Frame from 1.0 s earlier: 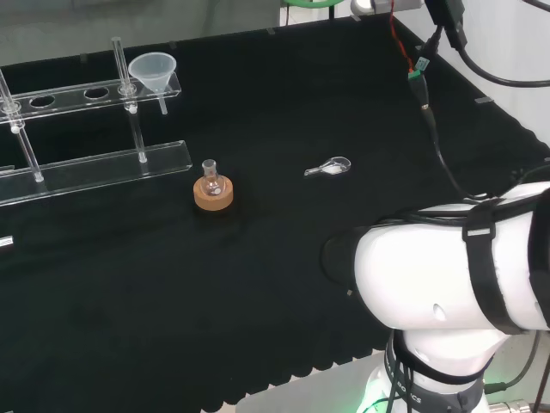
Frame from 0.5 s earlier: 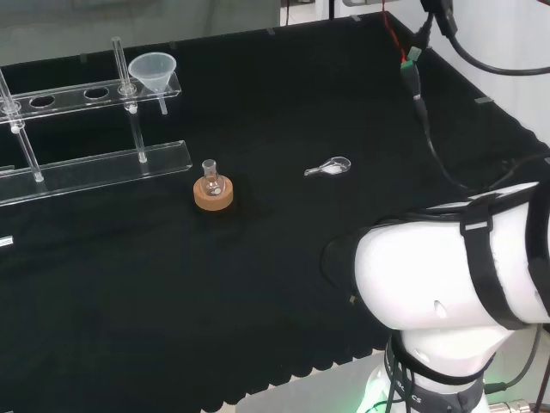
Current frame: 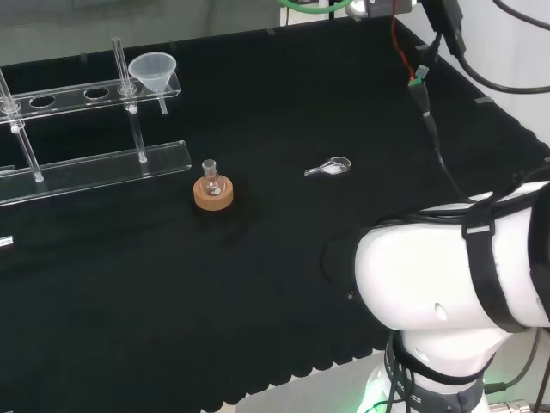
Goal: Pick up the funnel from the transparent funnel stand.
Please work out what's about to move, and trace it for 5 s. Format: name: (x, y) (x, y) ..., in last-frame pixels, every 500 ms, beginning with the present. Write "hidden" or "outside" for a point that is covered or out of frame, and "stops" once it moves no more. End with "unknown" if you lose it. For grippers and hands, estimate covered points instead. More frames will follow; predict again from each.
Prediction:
robot's hand: outside outside outside outside outside outside (117, 5) (122, 23) (122, 38) (128, 51) (131, 59)

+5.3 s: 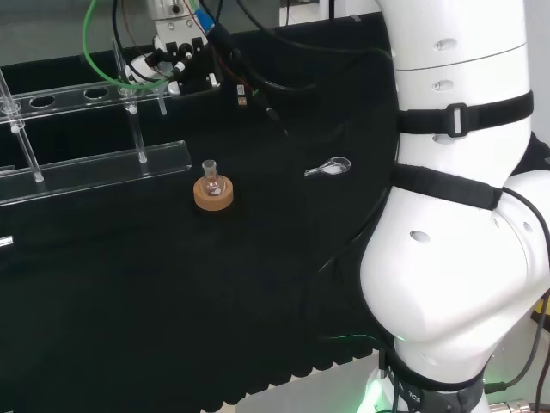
translucent plastic funnel: (154, 76) (155, 76) (155, 76) (155, 76) (155, 75) (154, 75) (152, 70) (154, 47) (162, 23) hidden hidden
robot's hand: (135, 61) (134, 61) (129, 61) (127, 65) (124, 62) (124, 65) (122, 67) (126, 52) outside outside outside

